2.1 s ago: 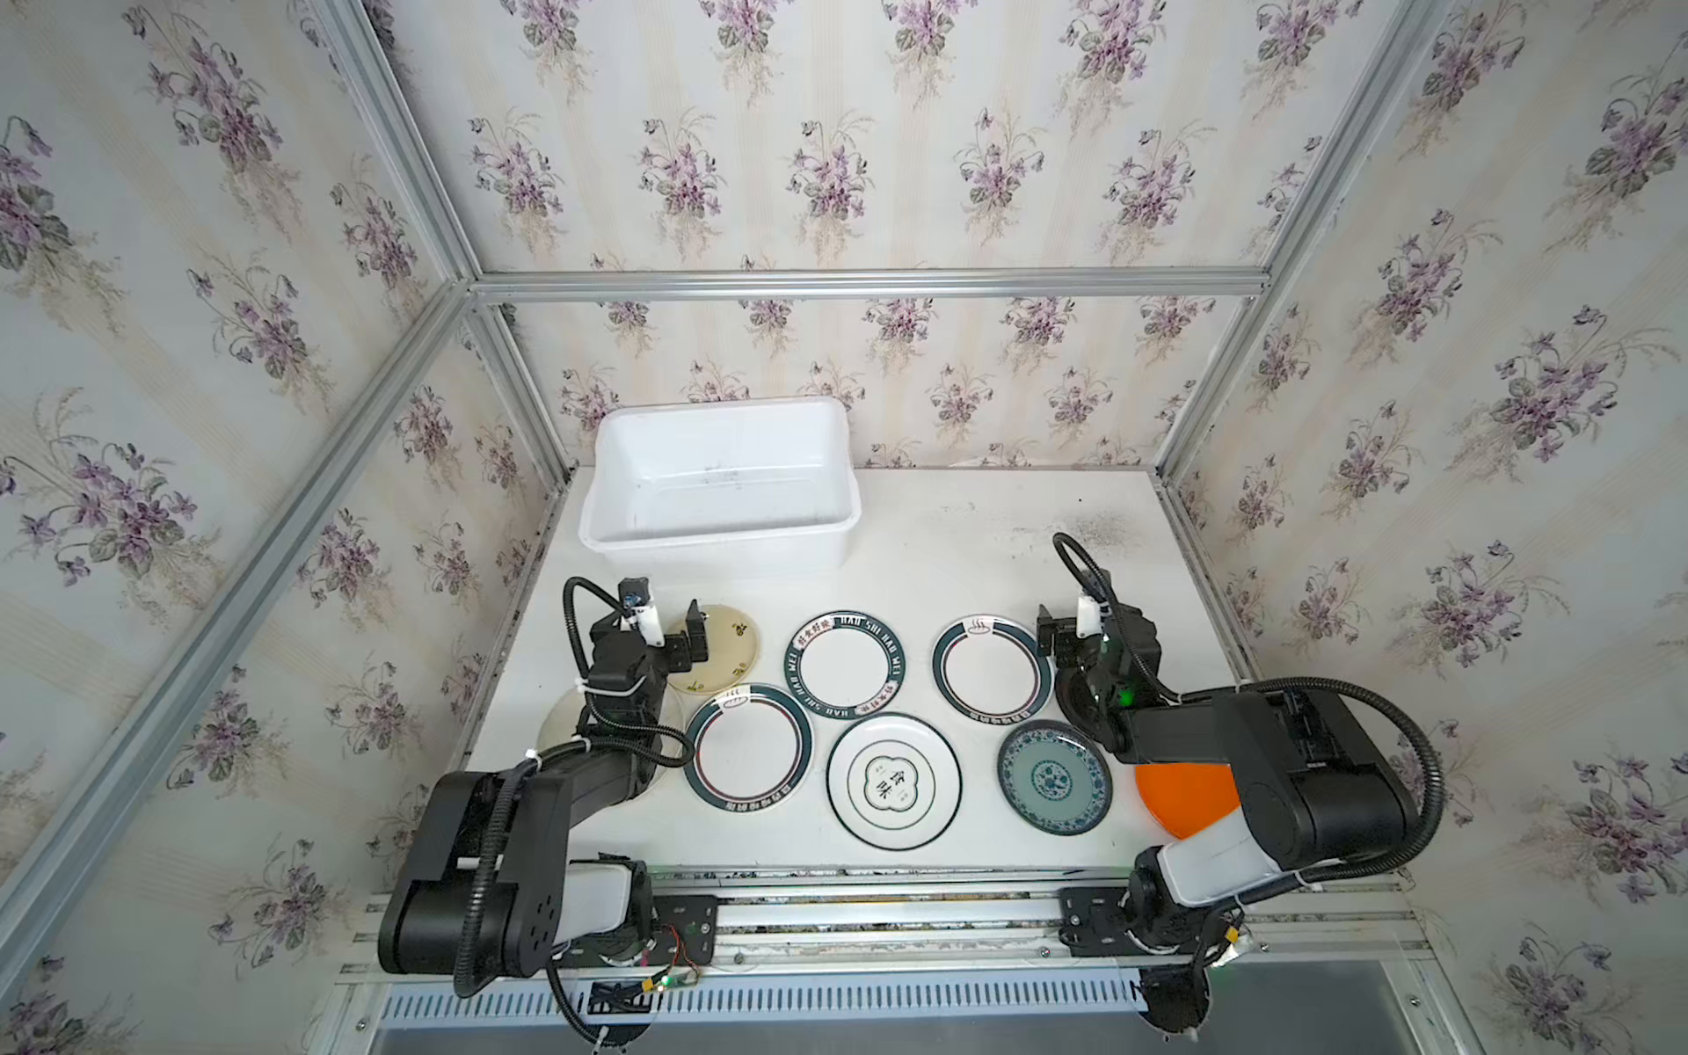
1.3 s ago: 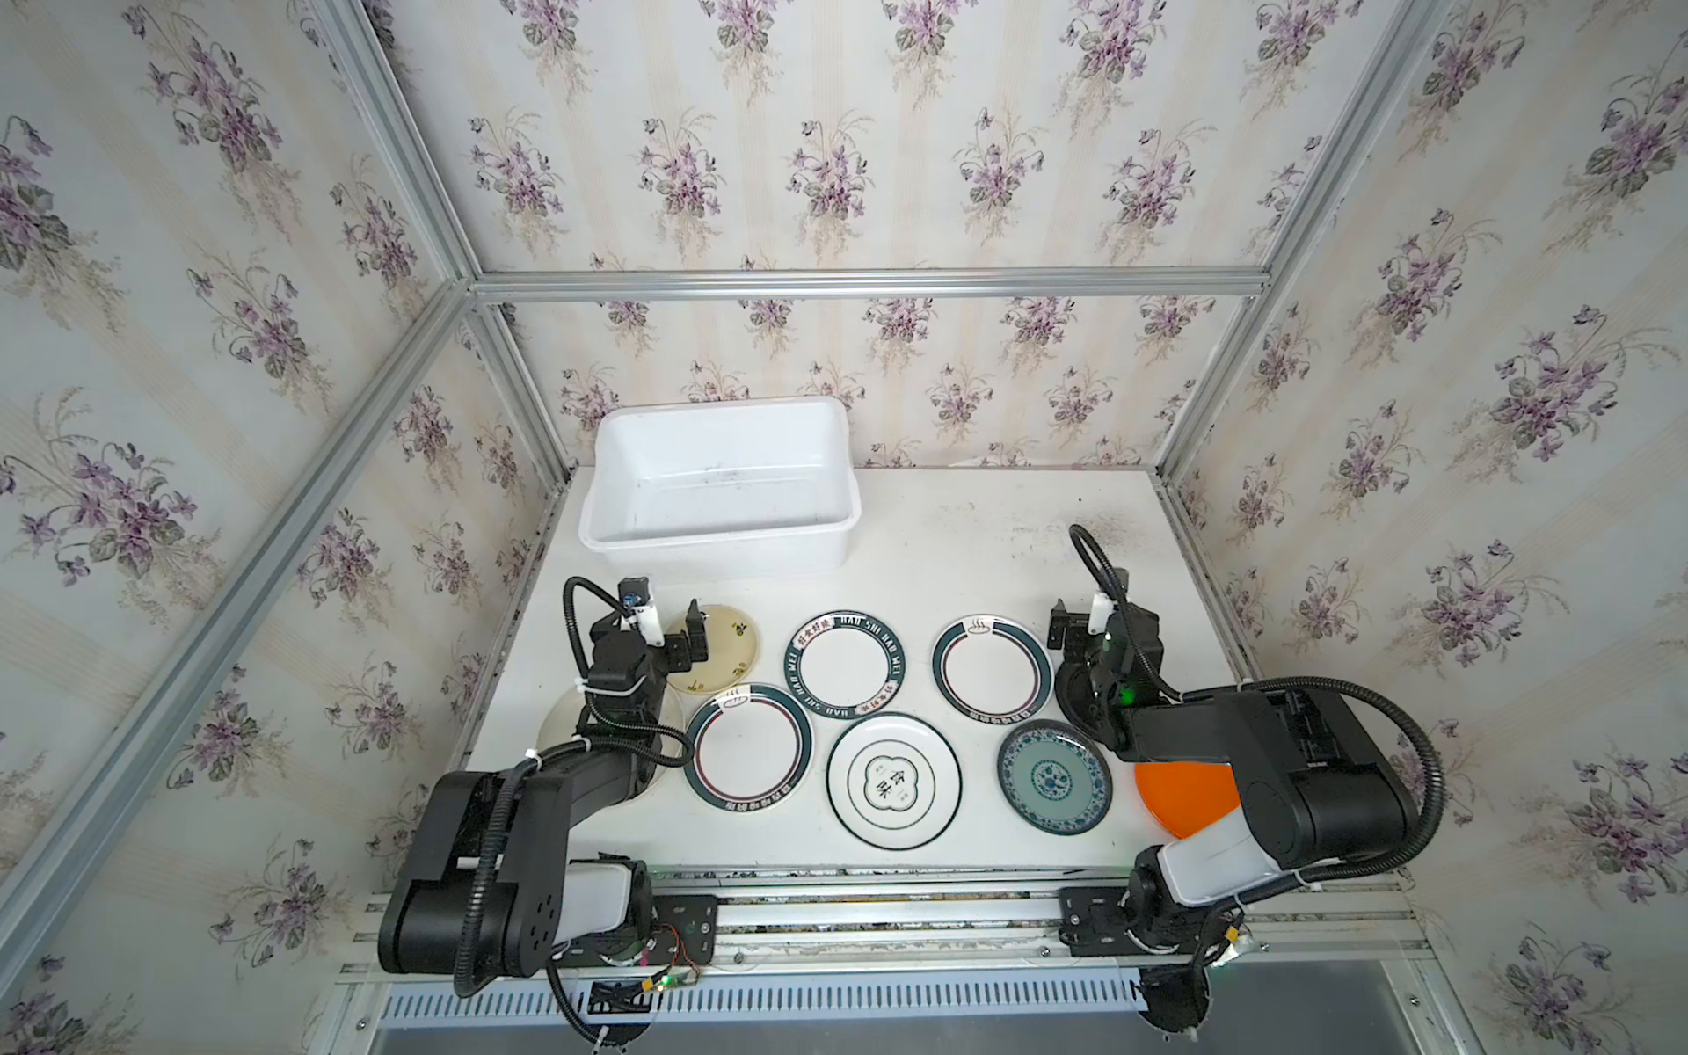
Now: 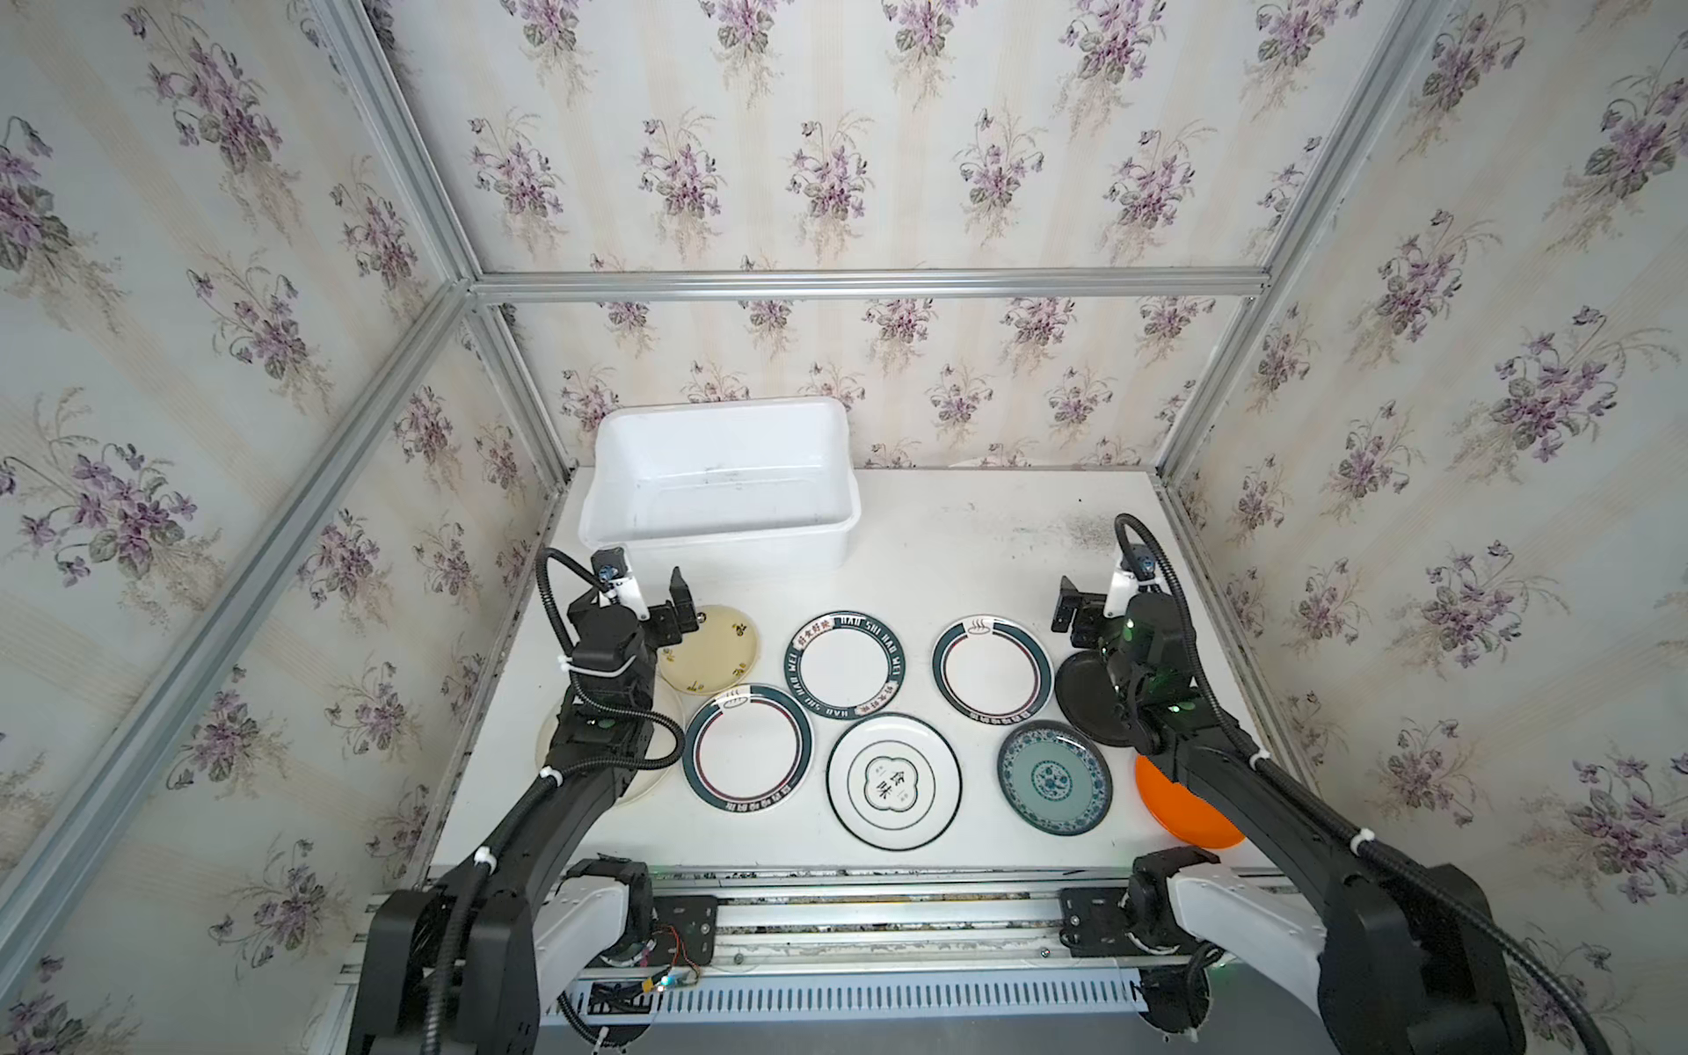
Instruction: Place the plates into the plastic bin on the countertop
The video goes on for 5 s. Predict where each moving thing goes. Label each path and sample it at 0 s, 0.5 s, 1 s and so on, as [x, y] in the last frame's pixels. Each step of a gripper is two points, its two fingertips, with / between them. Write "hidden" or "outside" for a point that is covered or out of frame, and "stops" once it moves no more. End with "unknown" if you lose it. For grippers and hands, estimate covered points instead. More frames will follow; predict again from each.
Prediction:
white plate with green and red rim: [992, 670] [992, 670] [991, 669] [989, 667] [986, 666] [982, 664] [979, 662] [970, 660] [967, 650] [974, 634] [972, 603]
robot's left gripper: [608, 583]/[678, 572] [674, 583]/[744, 578] [709, 594]/[776, 597] [700, 596]/[769, 598] [698, 596]/[767, 597] [697, 597]/[766, 598] [697, 601]/[766, 600] [697, 606]/[765, 604] [700, 609]/[768, 607] [711, 617]/[776, 613] [773, 605]/[829, 606]
robot's right gripper: [1066, 576]/[1136, 582] [1035, 626]/[1098, 630] [1011, 661]/[1061, 677] [1006, 680]/[1047, 698] [1013, 672]/[1047, 690] [1012, 669]/[1041, 687] [1014, 666]/[1033, 680] [1021, 675]/[1024, 677] [1017, 663]/[1019, 664] [1027, 644]/[1028, 645] [1026, 615]/[1027, 616]

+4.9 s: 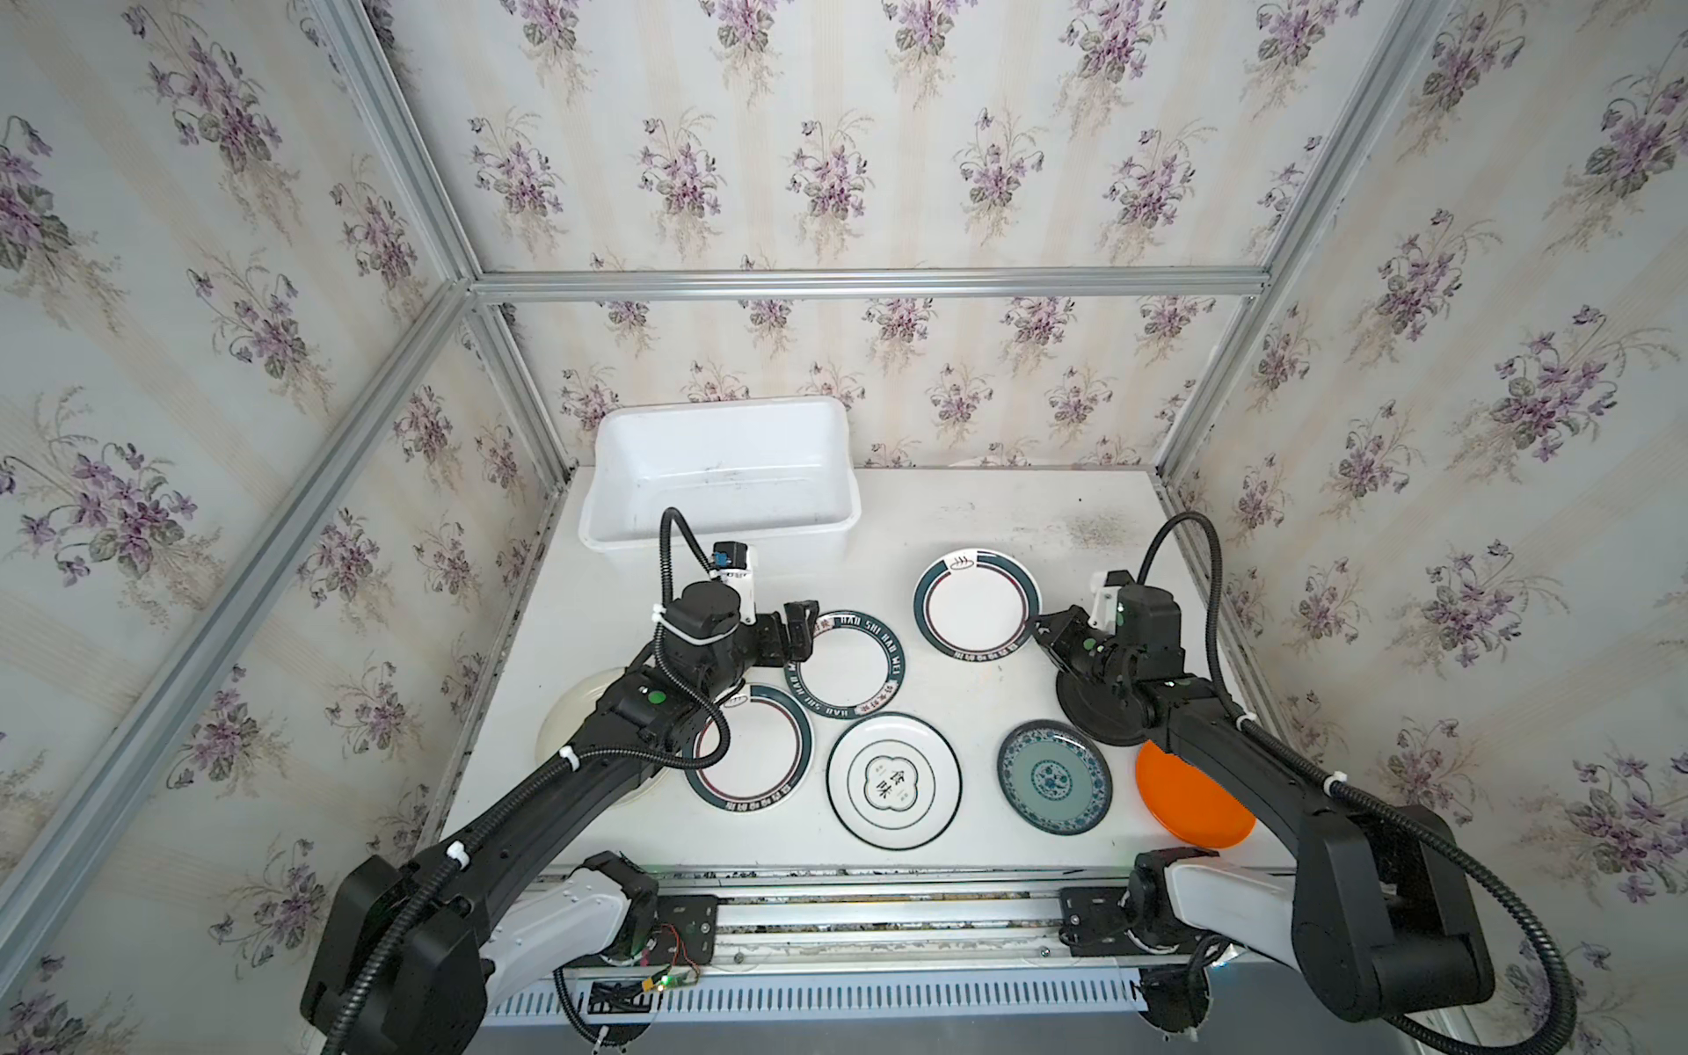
white plate with green and red rim: [976, 604] [956, 599] [950, 591] [952, 591] [956, 591] [948, 581] [880, 511] [819, 496] [759, 485] [754, 478] [774, 482]
robot's left gripper: [756, 606]/[816, 607] [835, 607]/[878, 609] [864, 601]/[900, 603] [896, 595]/[914, 595] [909, 583]/[911, 583] [907, 578]/[909, 578] [835, 515]/[838, 514] [749, 483]/[752, 482] [707, 492]/[710, 491] [707, 480]/[710, 479] [736, 484]/[739, 483]
robot's right gripper: [1029, 619]/[1031, 620] [1010, 615]/[1011, 616] [1002, 609]/[1003, 610] [1004, 611]/[1005, 612] [1005, 612]/[1005, 613] [1003, 601]/[1017, 619] [1011, 571]/[1037, 591] [1020, 525]/[1049, 547] [1029, 522]/[1069, 545] [1024, 548]/[1061, 573] [1037, 564]/[1083, 586]

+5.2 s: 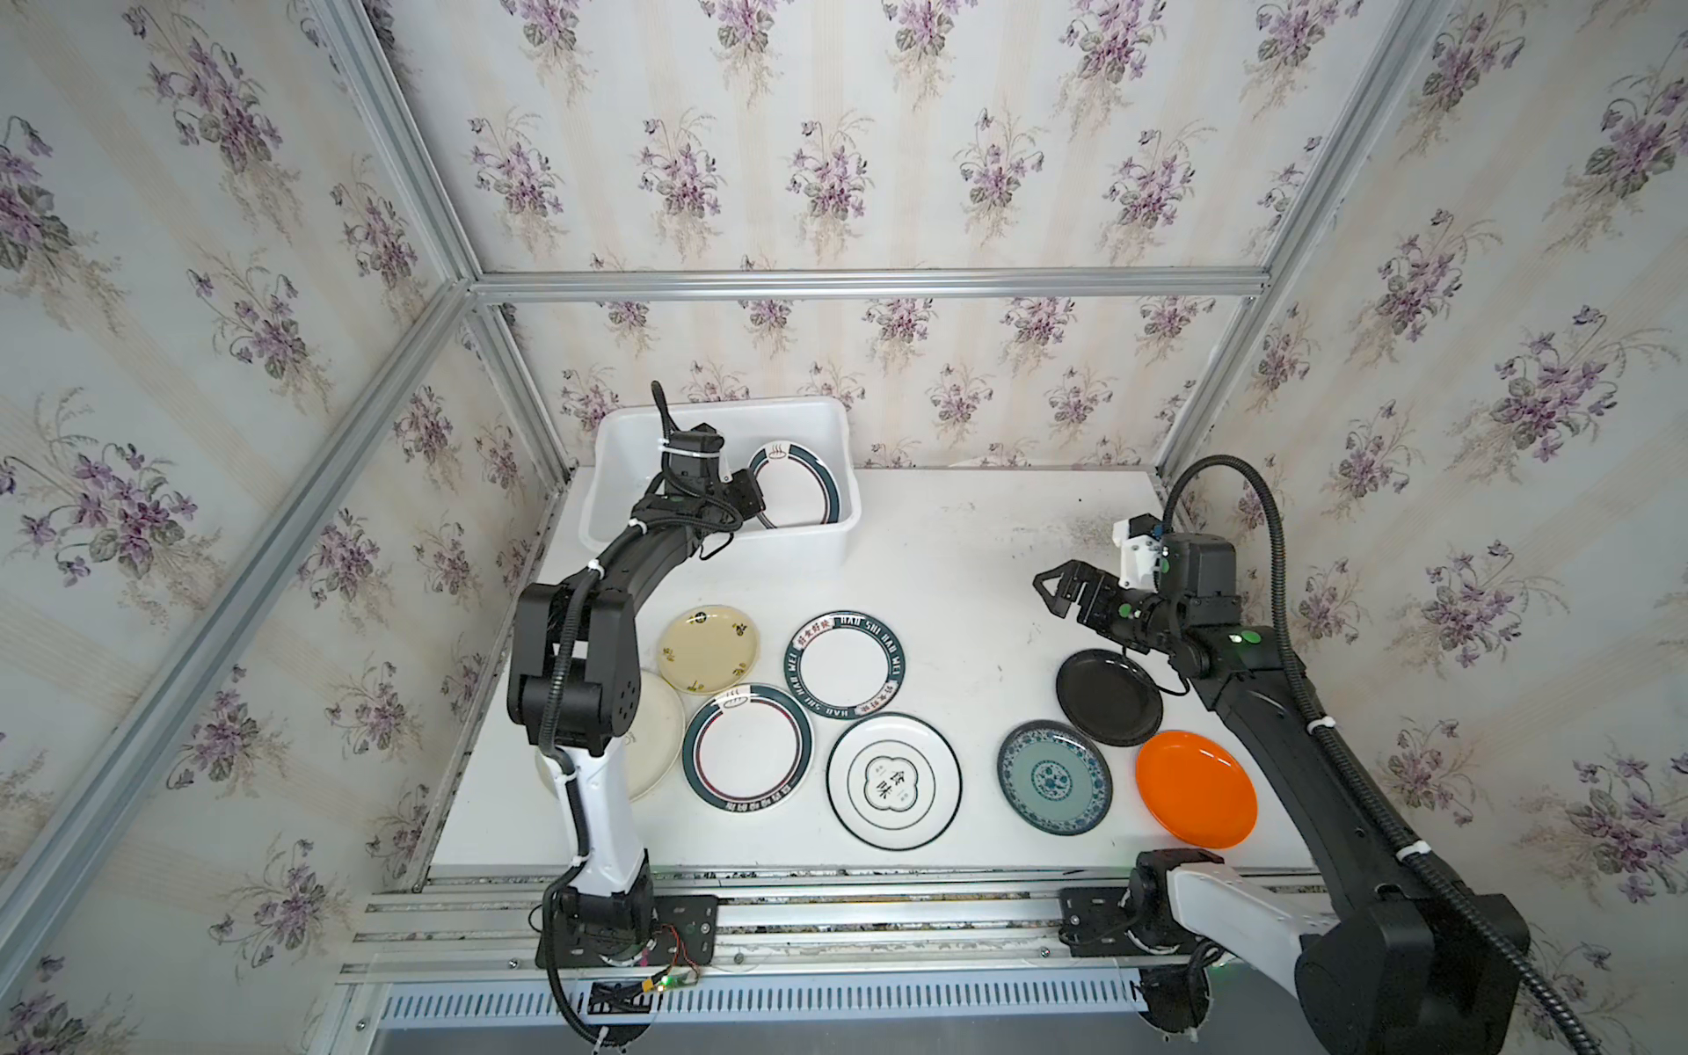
white plate with green and red rim: [791, 491] [791, 509] [786, 535] stops
robot's left gripper: [754, 494]/[757, 493] [760, 501]/[765, 499] [745, 503]/[787, 489] [728, 488]/[782, 474] [711, 487]/[771, 474] [704, 530]/[767, 520] [730, 574]/[792, 571] [771, 609]/[829, 615] [798, 629]/[851, 644] stops
robot's right gripper: [1037, 579]/[1086, 600] [1030, 578]/[1074, 601] [1035, 570]/[1075, 597] [1051, 573]/[1093, 603] [1061, 582]/[1111, 609] [1056, 608]/[1107, 633] [1087, 617]/[1145, 646] [1097, 636]/[1148, 672] [1117, 669]/[1173, 701] [1116, 680]/[1165, 708] [1123, 682]/[1173, 711]

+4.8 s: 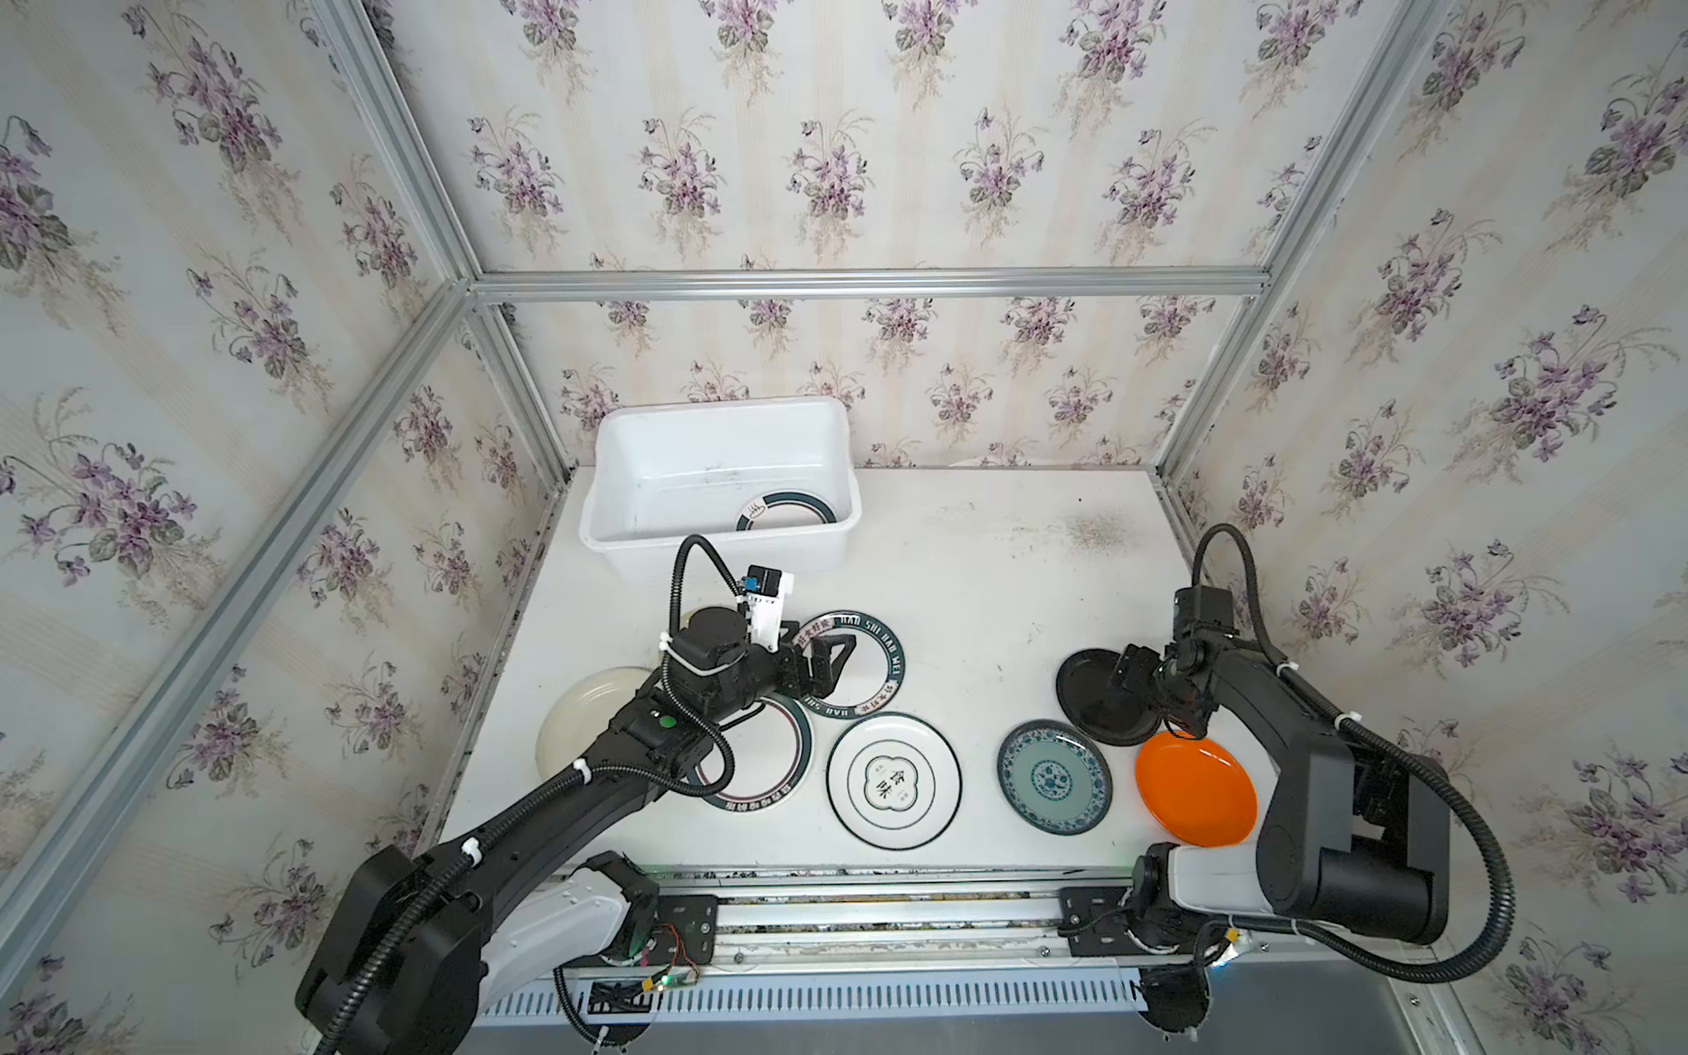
black plate: [1108, 696] [1108, 696] [1089, 686] [1063, 675] [1052, 657] [1052, 657] [1055, 659] [1051, 642] [1047, 622] [1044, 608] [1026, 591]
robot's left gripper: [801, 627]/[854, 642] [802, 629]/[855, 643] [806, 633]/[858, 647] [801, 630]/[854, 644] [796, 629]/[850, 643] [795, 628]/[849, 642] [792, 630]/[847, 644] [793, 632]/[847, 645] [798, 631]/[852, 644] [809, 622]/[863, 633] [840, 601]/[894, 609]
robot's right gripper: [1121, 679]/[1172, 708] [1115, 679]/[1162, 707] [1106, 674]/[1142, 697] [1102, 668]/[1115, 677] [1100, 673]/[1103, 675] [1101, 673]/[1103, 675] [1102, 673]/[1104, 674] [1096, 658]/[1097, 660] [1091, 644]/[1093, 646] [1093, 629]/[1094, 631] [1071, 613]/[1072, 615]

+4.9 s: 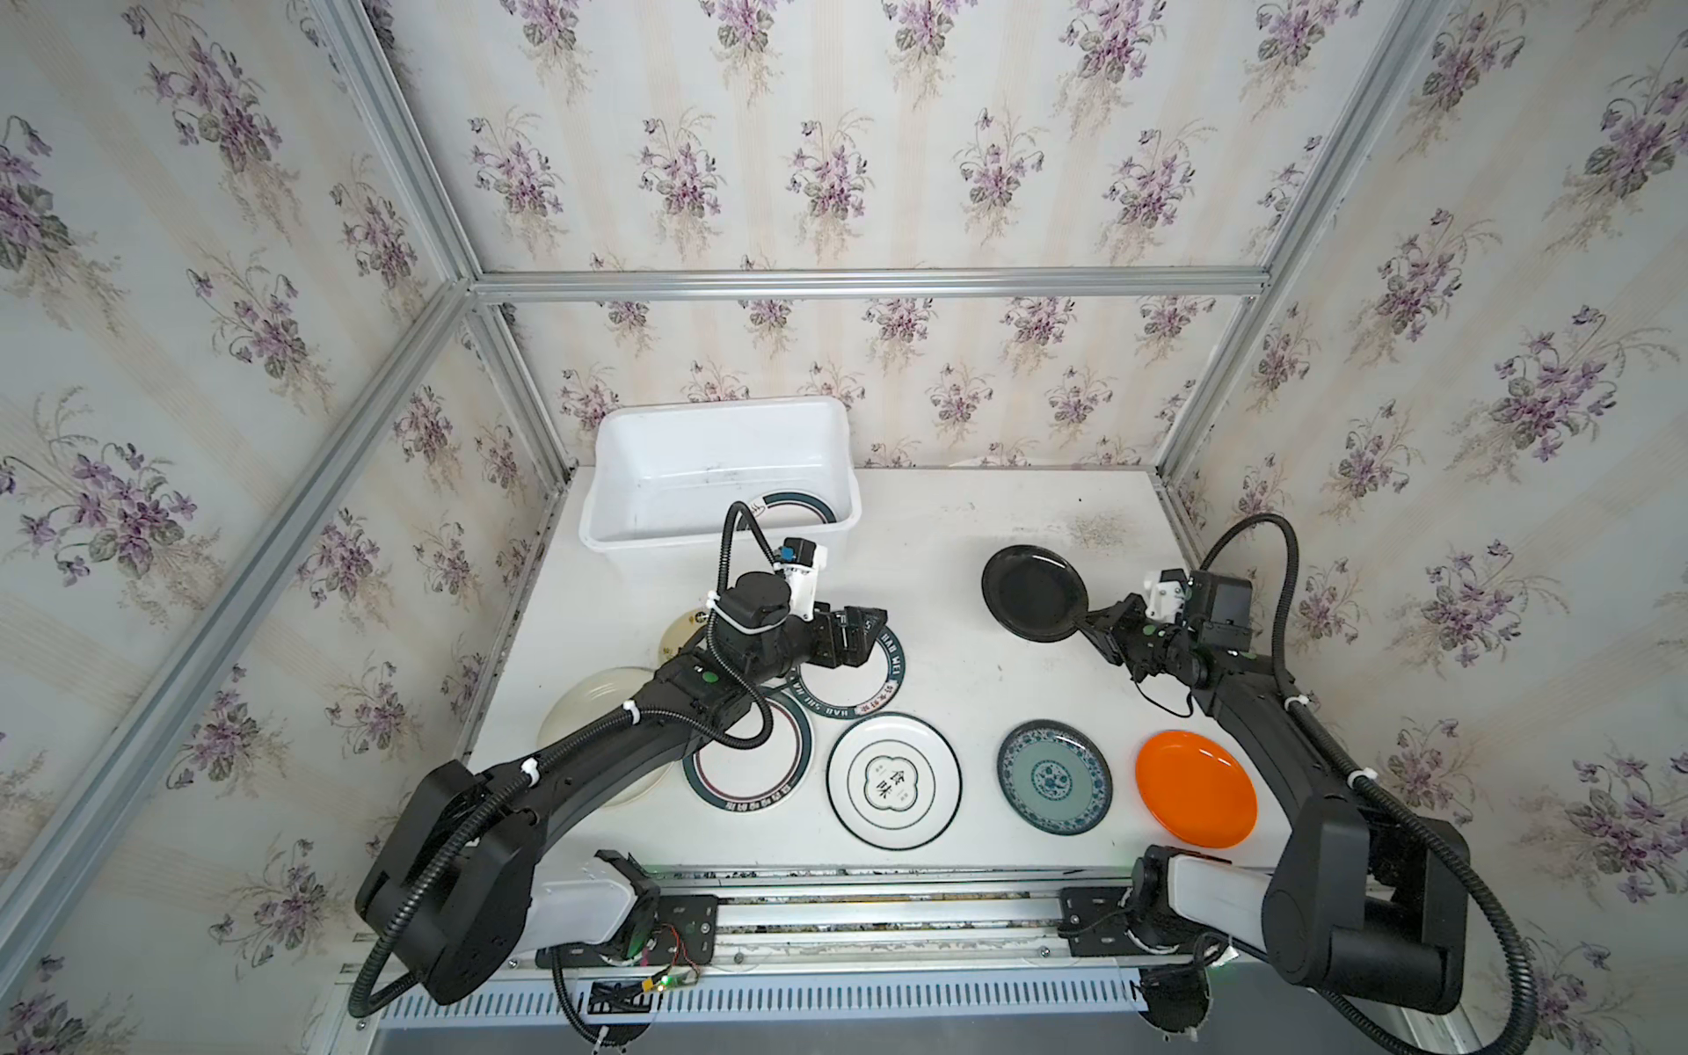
black plate: [1034, 593] [994, 583] [956, 582] [936, 580] [942, 578] [935, 573] [923, 566] [845, 499] [772, 451] [762, 468] [773, 489]
robot's left gripper: [831, 609]/[885, 617] [865, 591]/[917, 597] [890, 594]/[940, 596] [903, 594]/[931, 595] [909, 588]/[913, 588] [904, 583]/[908, 583] [891, 575]/[896, 575] [817, 515]/[821, 514] [731, 448]/[736, 446] [742, 473]/[747, 472] [755, 492]/[759, 491]
robot's right gripper: [1078, 616]/[1079, 618] [1038, 603]/[1039, 605] [998, 602]/[999, 603] [978, 602]/[979, 603] [977, 610]/[978, 611] [971, 598]/[983, 616] [971, 602]/[991, 629] [960, 606]/[982, 629] [958, 600]/[985, 619] [976, 610]/[1010, 627] [980, 621]/[1017, 638]

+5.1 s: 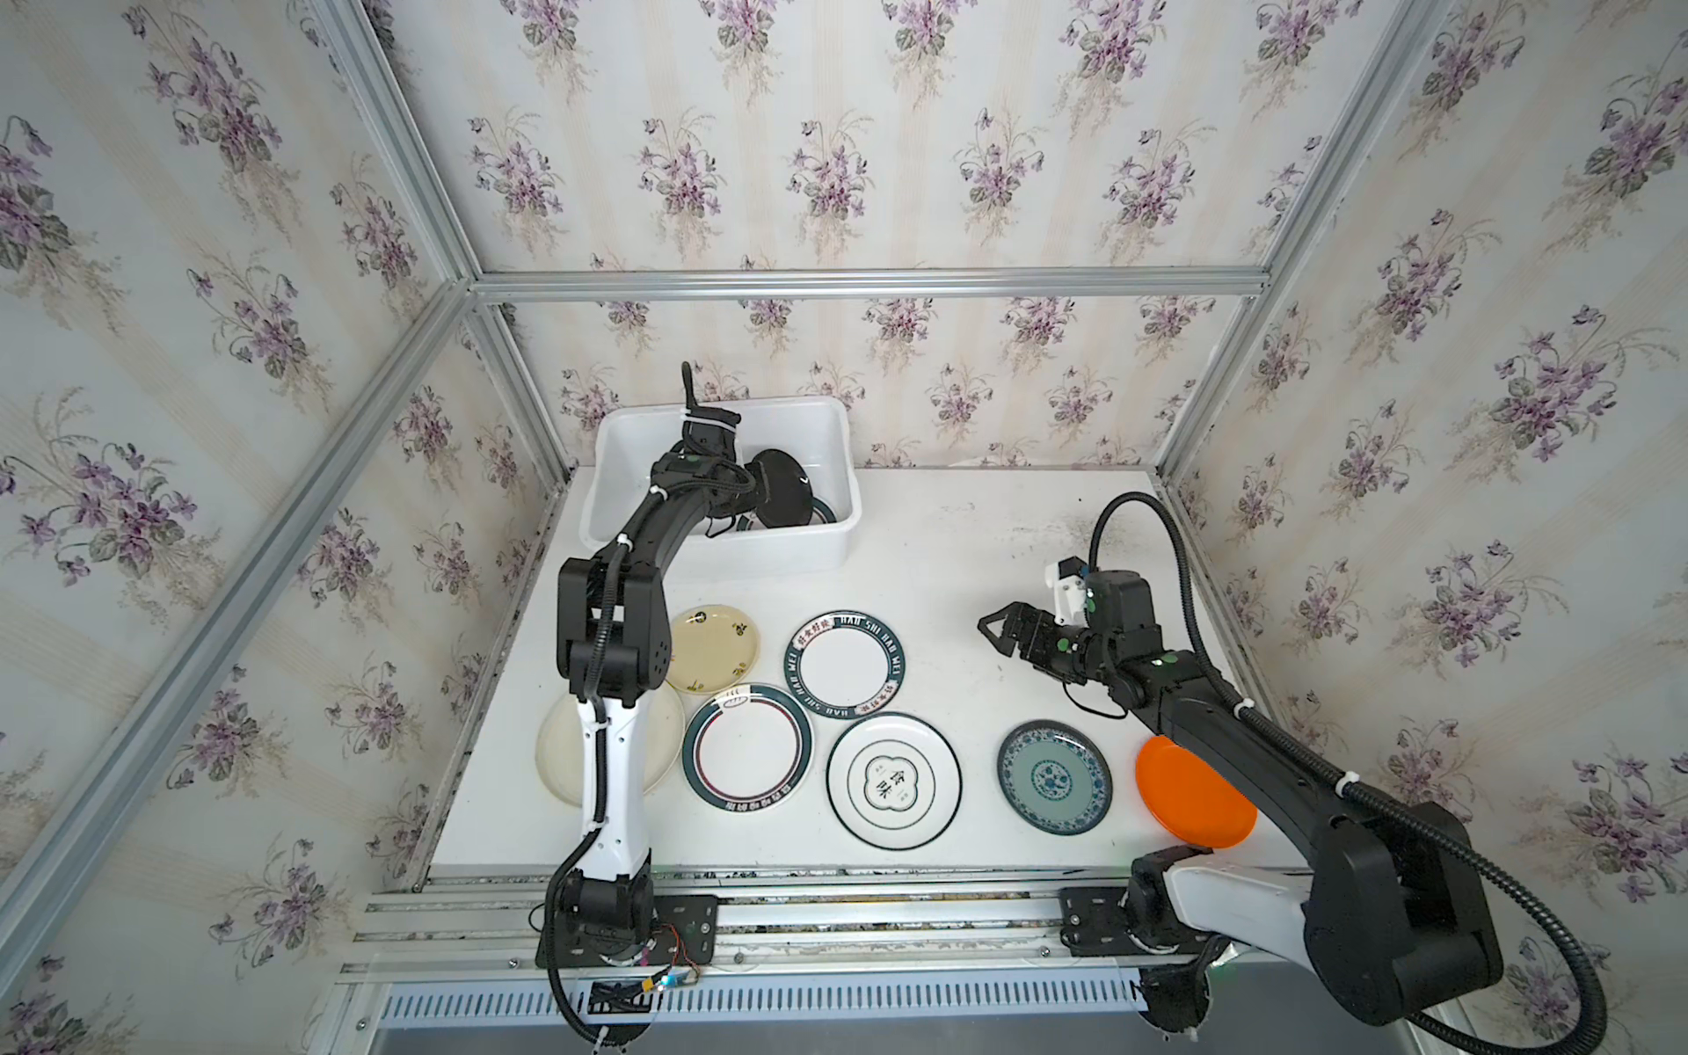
black plate: [775, 493] [782, 515] [786, 530] stops
teal patterned plate: [1055, 778] [1055, 778] [1055, 778] [1055, 778] [1055, 778] [1055, 778] [1055, 778] [1053, 778] [1049, 780] [1036, 767] [1016, 728]
robot's left gripper: [756, 496]/[760, 495] [754, 497]/[769, 493] [735, 492]/[787, 478] [731, 488]/[789, 476] [752, 510]/[811, 502] [770, 518]/[831, 519] [778, 515]/[839, 517] stops
robot's right gripper: [980, 622]/[1017, 639] [980, 626]/[1018, 645] [985, 627]/[1027, 648] [1030, 633]/[1089, 650] [1051, 658]/[1109, 680] [1046, 696]/[1098, 718] [1047, 704]/[1098, 725] [1045, 718]/[1094, 739] [1047, 726]/[1091, 744] [1055, 733]/[1081, 743] [1061, 727]/[1065, 729]

